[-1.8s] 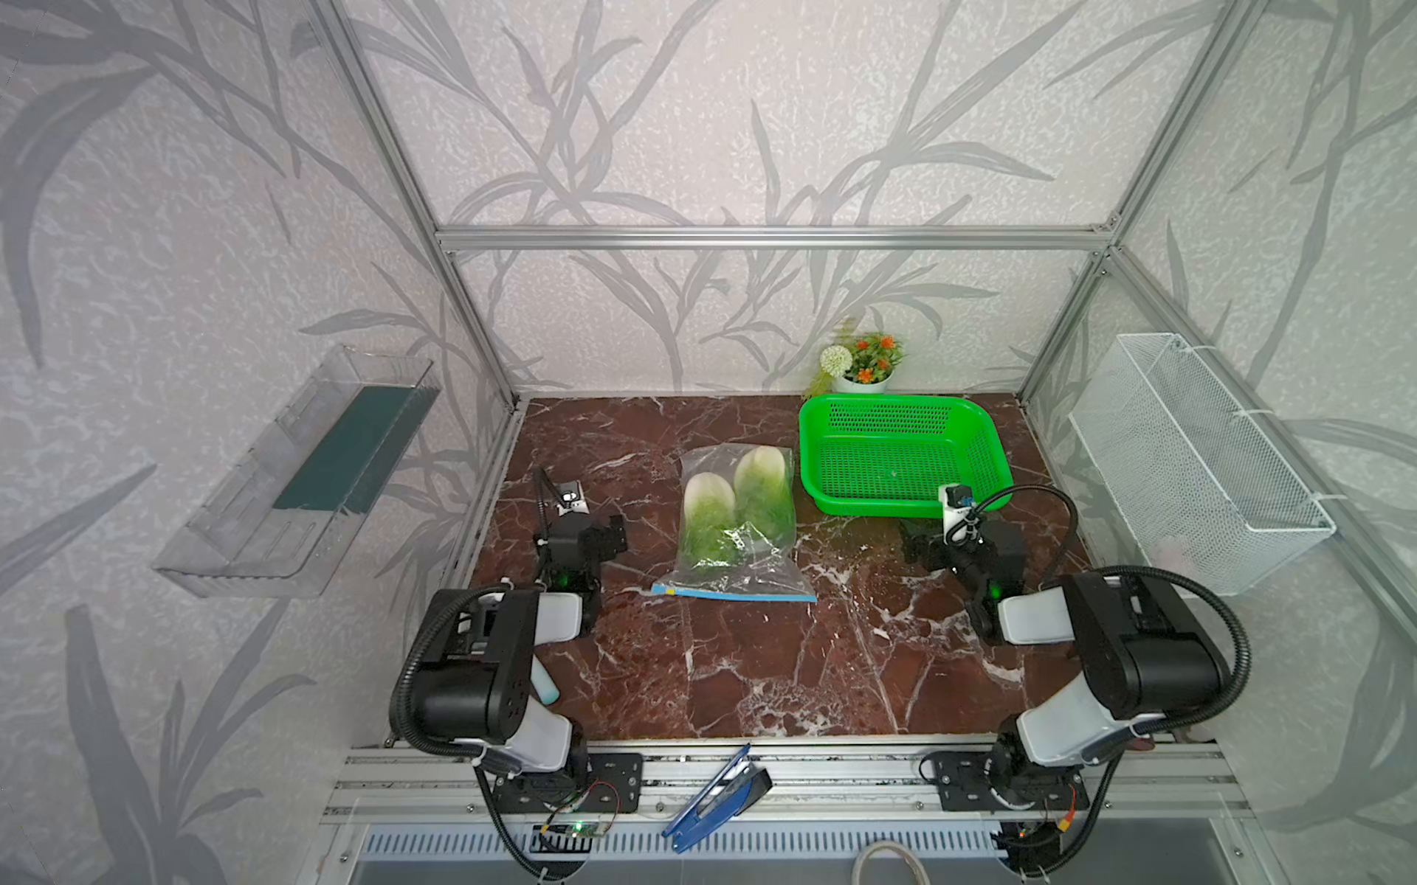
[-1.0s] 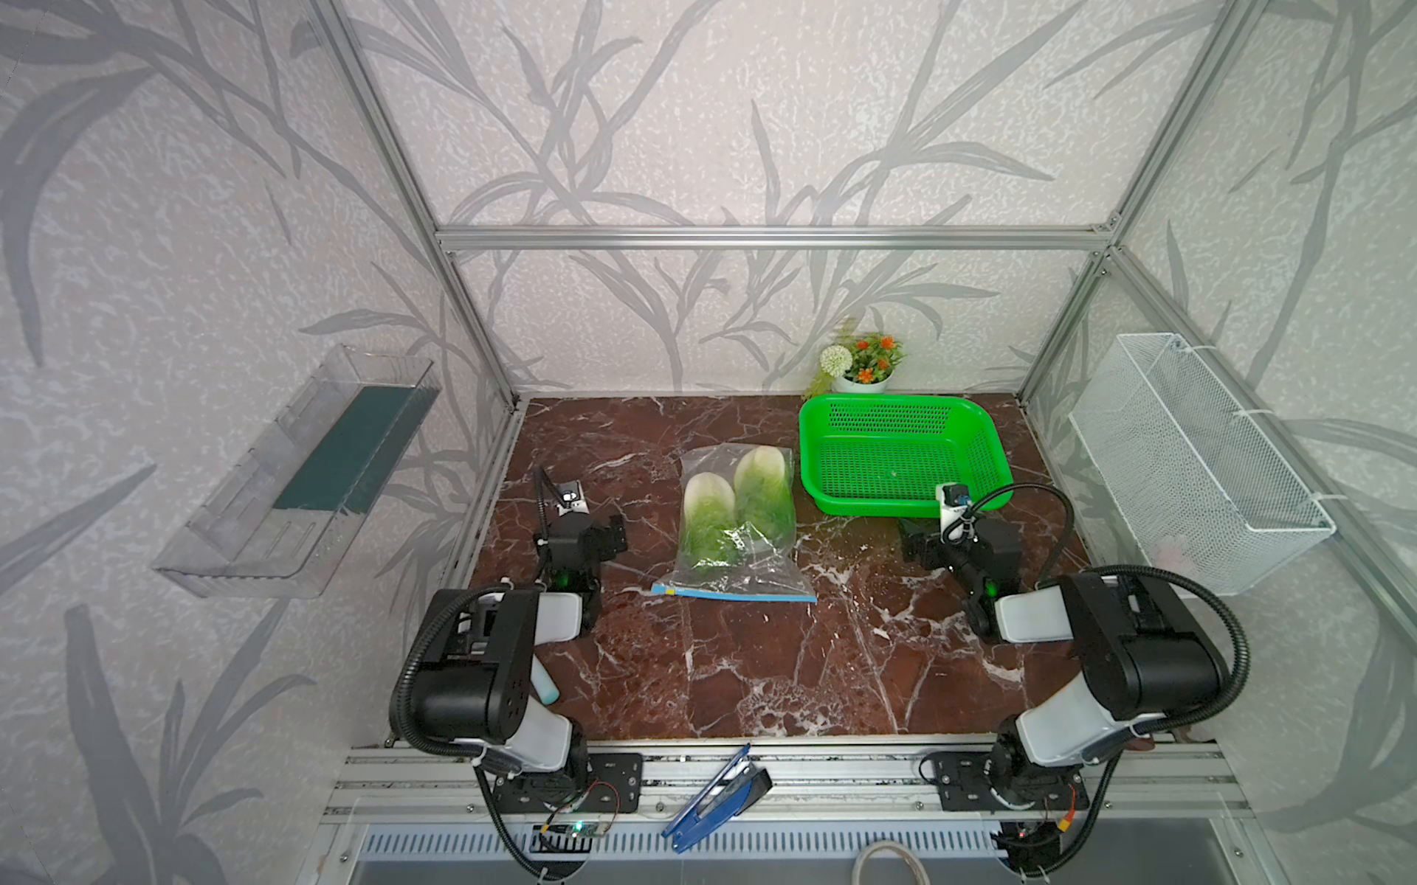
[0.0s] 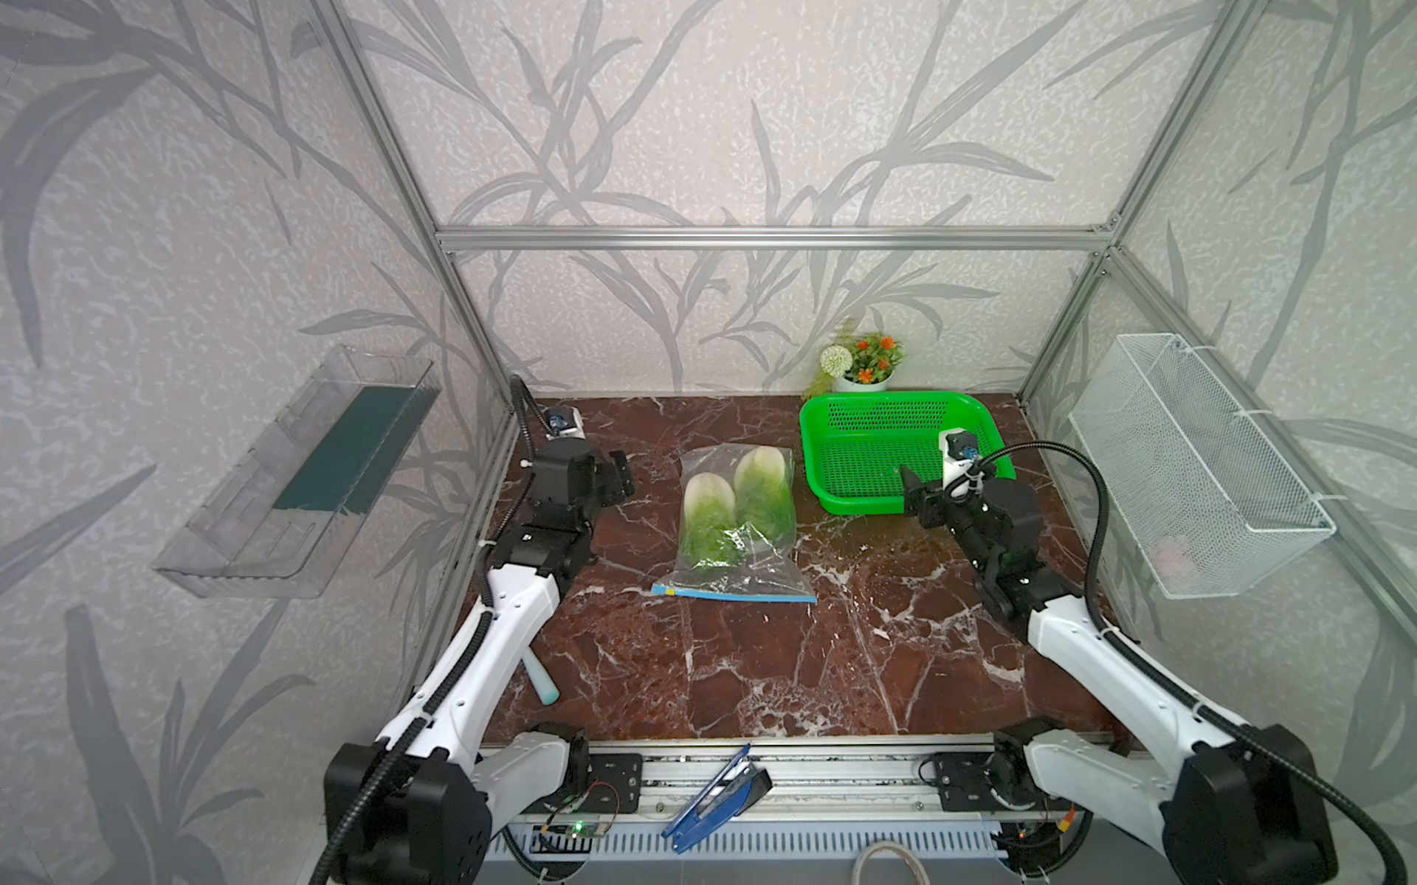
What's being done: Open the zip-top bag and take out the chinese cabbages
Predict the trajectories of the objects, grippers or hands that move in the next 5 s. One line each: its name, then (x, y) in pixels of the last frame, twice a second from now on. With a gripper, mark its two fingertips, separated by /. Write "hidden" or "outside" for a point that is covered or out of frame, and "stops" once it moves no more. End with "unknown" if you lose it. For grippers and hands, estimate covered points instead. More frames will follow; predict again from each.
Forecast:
clear zip-top bag with two chinese cabbages: (735, 524) (735, 524) (735, 524) (735, 524) (735, 524) (735, 524) (735, 524) (735, 524) (737, 523) (740, 505) (742, 492)
robot's left gripper: (569, 465)/(617, 454) (598, 581)/(630, 557) (622, 635)/(632, 606) (643, 617)/(653, 588) (653, 600)/(661, 576) (652, 608)/(660, 586) (654, 604)/(662, 584) (657, 587)/(661, 578) (659, 577)/(659, 576) (671, 529)/(671, 528) (687, 499)/(688, 499)
robot's right gripper: (899, 468)/(950, 456) (837, 507)/(884, 485) (832, 514)/(879, 493) (839, 516)/(887, 496) (837, 515)/(885, 494) (835, 516)/(882, 495) (838, 521)/(886, 500) (838, 521)/(886, 500) (839, 521)/(887, 500) (796, 537)/(836, 505) (760, 585)/(780, 528)

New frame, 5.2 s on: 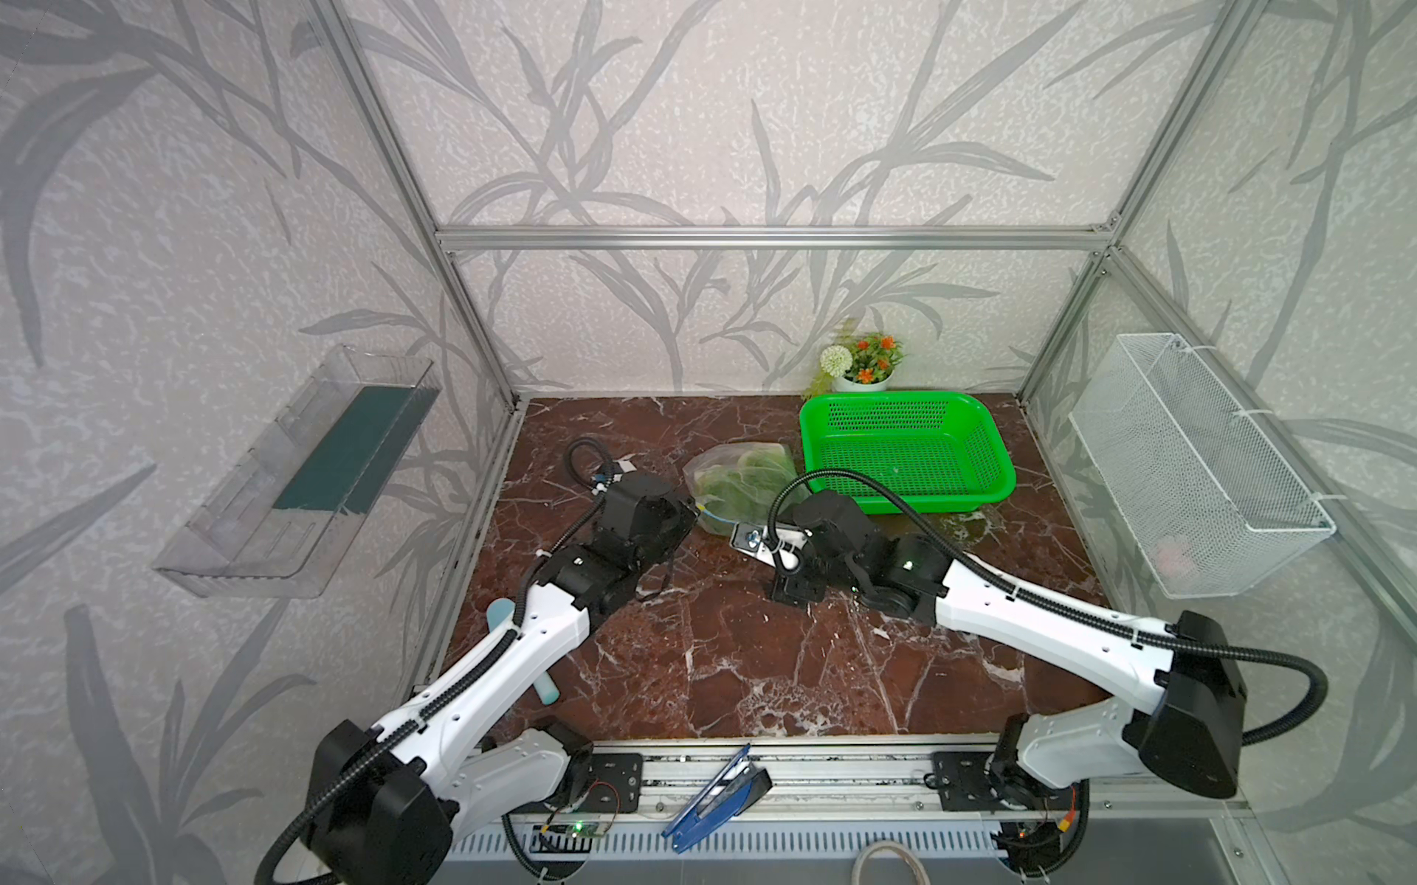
robot's left gripper: (691, 499)/(692, 499) (689, 496)/(690, 496) (689, 494)/(690, 494) (680, 490)/(691, 477) (626, 466)/(663, 463) (659, 490)/(695, 508) (687, 484)/(703, 496) (705, 482)/(711, 488) stops
robot's right gripper: (760, 578)/(775, 523) (734, 533)/(739, 503) (729, 527)/(731, 512) (729, 510)/(730, 508) (736, 490)/(736, 488) (743, 484)/(743, 482) stops

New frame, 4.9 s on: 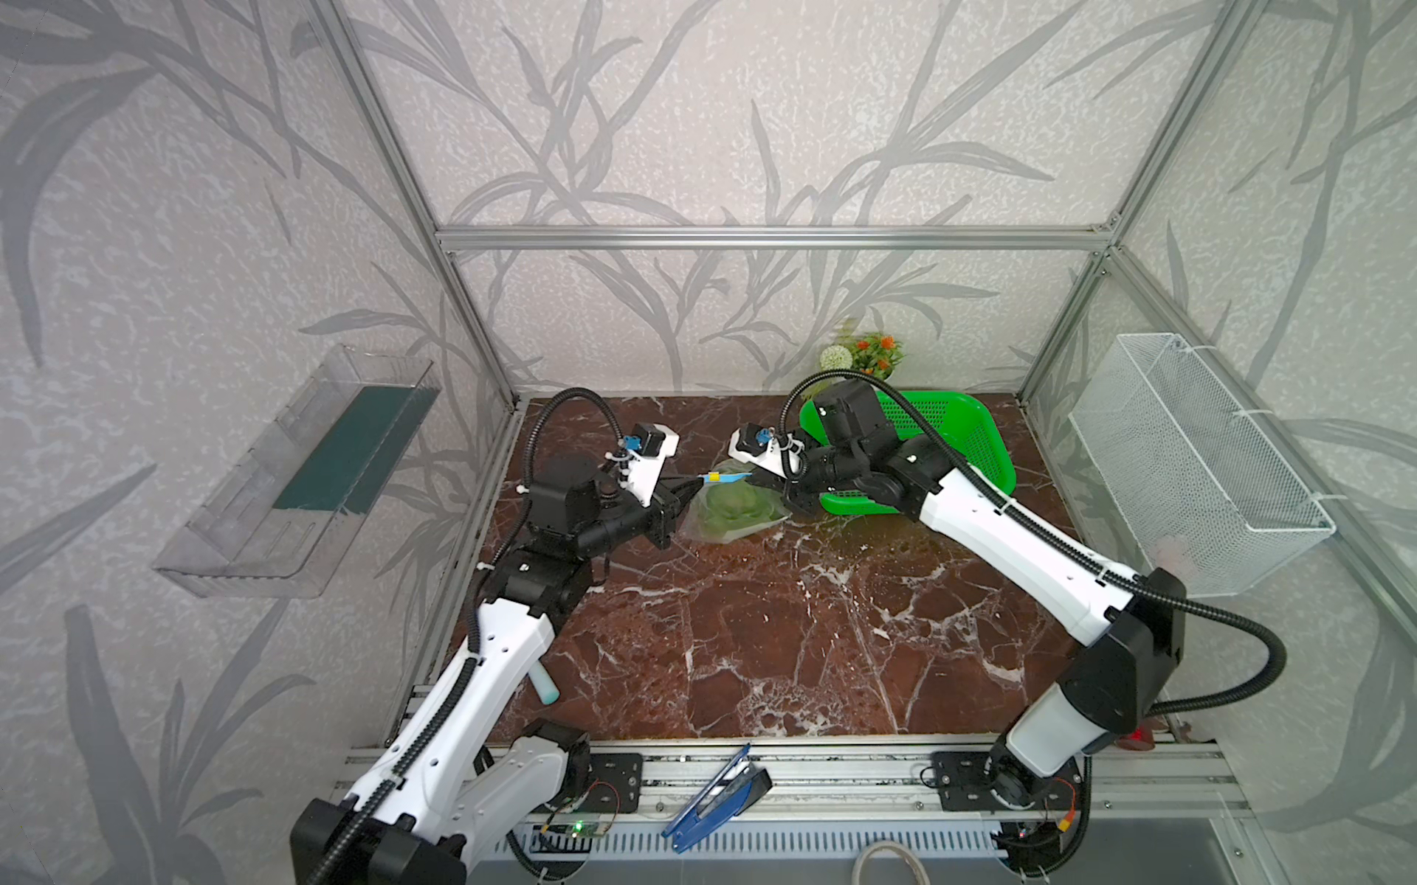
robot's right gripper: (746, 481)/(746, 480) (748, 480)/(748, 479) (747, 481)/(747, 480) (746, 482)/(746, 481) (742, 504)/(750, 446) (725, 470)/(723, 442) (726, 486)/(723, 463) (719, 491)/(716, 470) stops

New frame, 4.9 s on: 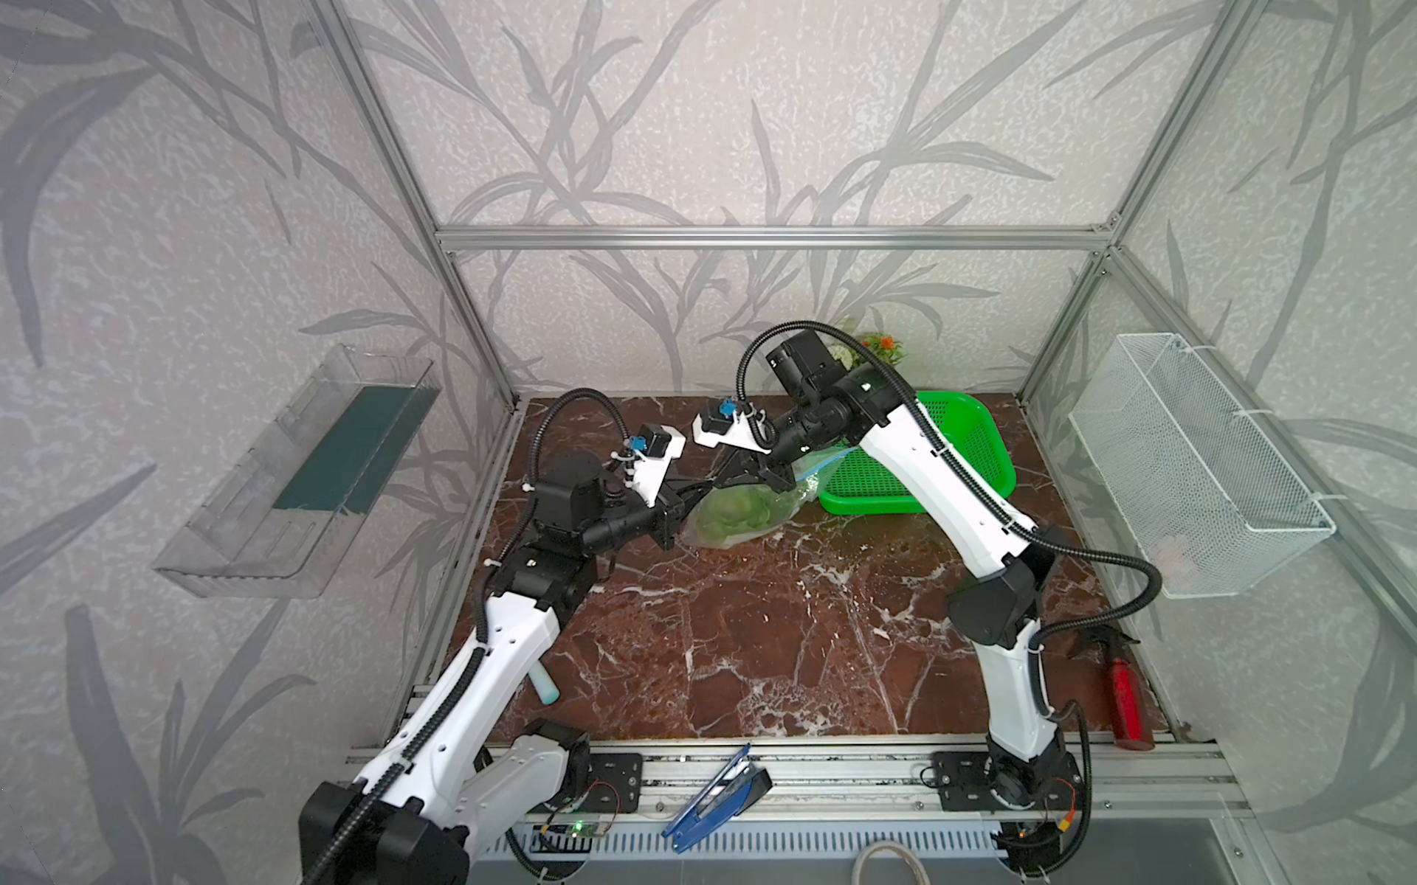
robot's left gripper: (710, 483)/(711, 484) (708, 484)/(709, 484) (705, 482)/(706, 482) (704, 480)/(705, 480) (704, 469)/(712, 476) (709, 471)/(721, 483) (718, 474)/(723, 478) (717, 472)/(718, 472) (712, 471)/(713, 471) (705, 471)/(705, 472) (681, 450)/(682, 450)

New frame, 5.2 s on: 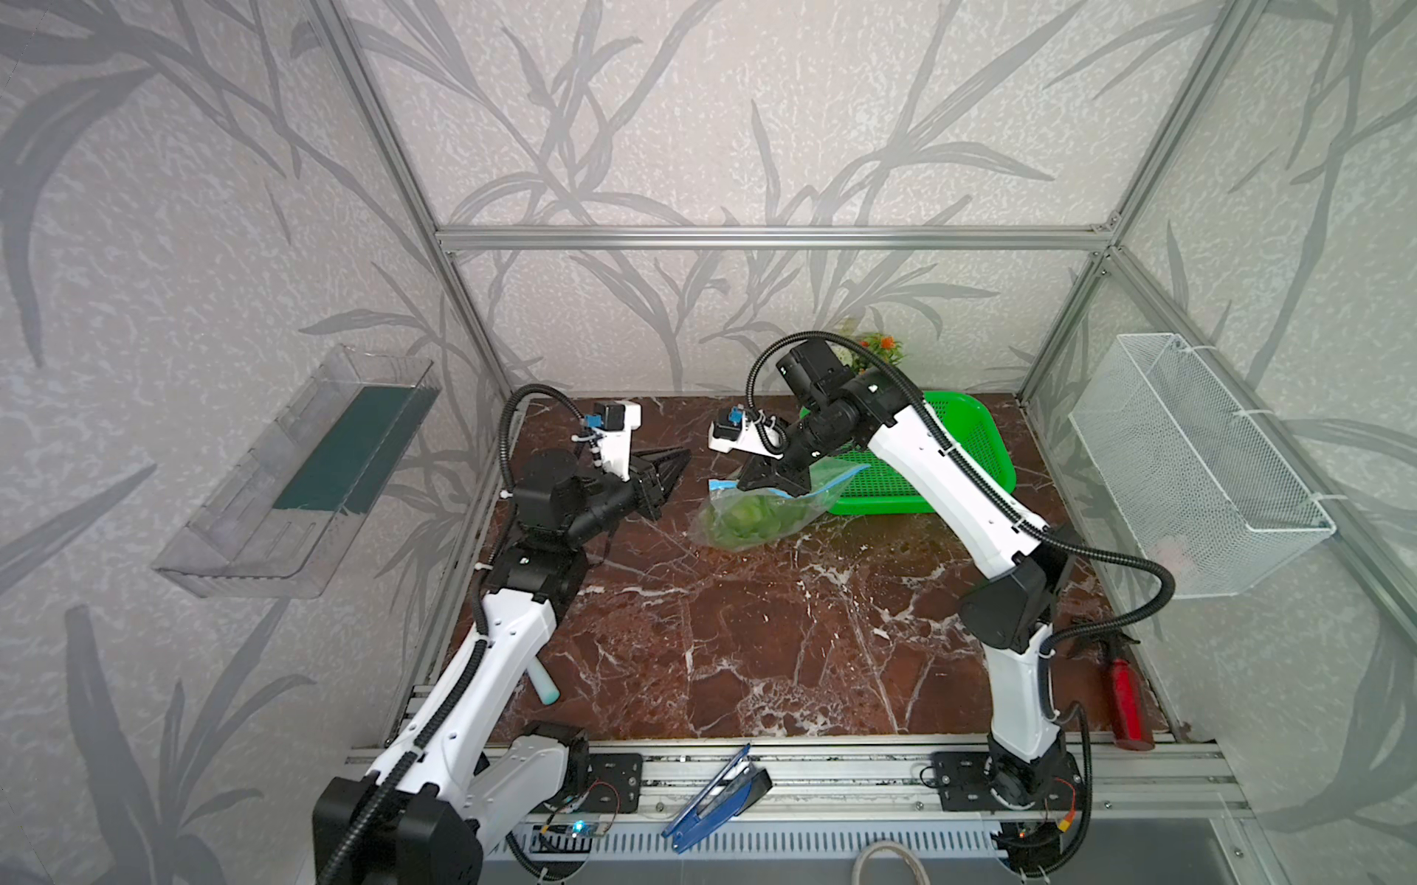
robot's left gripper: (685, 451)/(692, 454) (706, 461)/(719, 468) (727, 470)/(731, 473) (727, 475)/(731, 477) (726, 470)/(727, 471) (718, 473)/(719, 473) (711, 471)/(711, 471) (695, 463)/(696, 463) (683, 458)/(683, 458) (674, 452)/(675, 453) (670, 450)/(670, 450)
robot's right gripper: (740, 486)/(740, 483) (736, 471)/(736, 468) (734, 474)/(734, 470) (735, 474)/(735, 471) (734, 472)/(734, 468) (732, 474)/(732, 471) (737, 473)/(737, 470) (743, 472)/(743, 468) (756, 473)/(756, 469) (783, 474)/(783, 470) (811, 474)/(812, 470)

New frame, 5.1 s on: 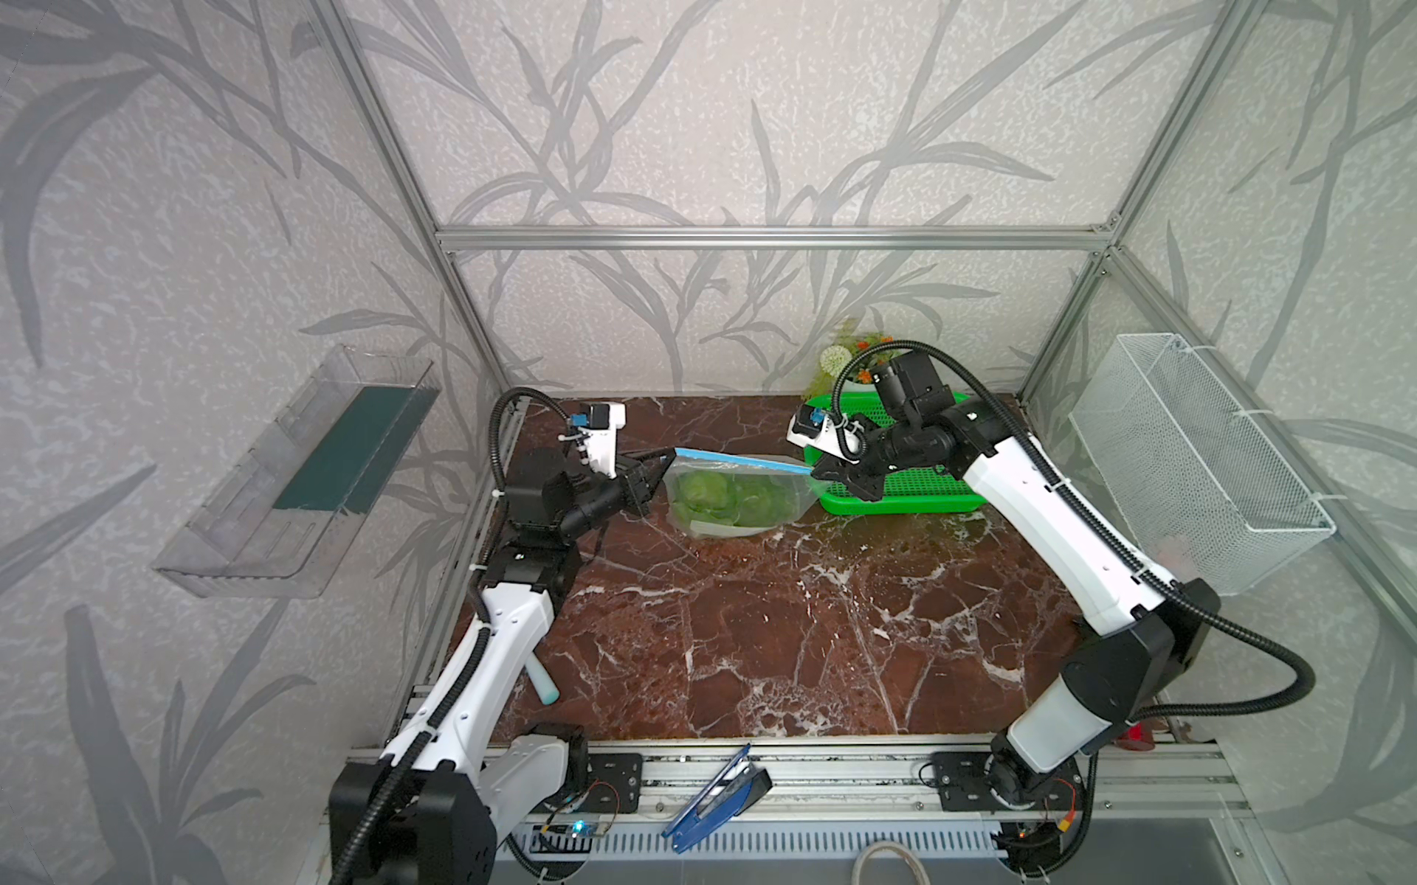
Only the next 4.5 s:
clear zip-top bag with two chinese cabbages: (742, 493) (745, 494) (756, 516) (777, 595) (777, 595) (770, 589) (738, 549) (732, 531) stops
robot's left gripper: (670, 450)/(670, 450) (665, 450)/(666, 450) (661, 448)/(661, 448) (725, 507)/(726, 508) (783, 591)/(799, 607) (772, 592)/(790, 607) (737, 540)/(755, 544) (728, 479)/(751, 480) (651, 533)/(678, 527) (648, 532)/(675, 525)
robot's right gripper: (816, 474)/(817, 471) (833, 473)/(834, 469) (846, 491)/(855, 466) (840, 524)/(863, 487) (850, 600)/(888, 593) (855, 644)/(886, 655) (810, 616)/(834, 625) (753, 582)/(790, 575) (740, 588)/(776, 562) (746, 596)/(768, 578)

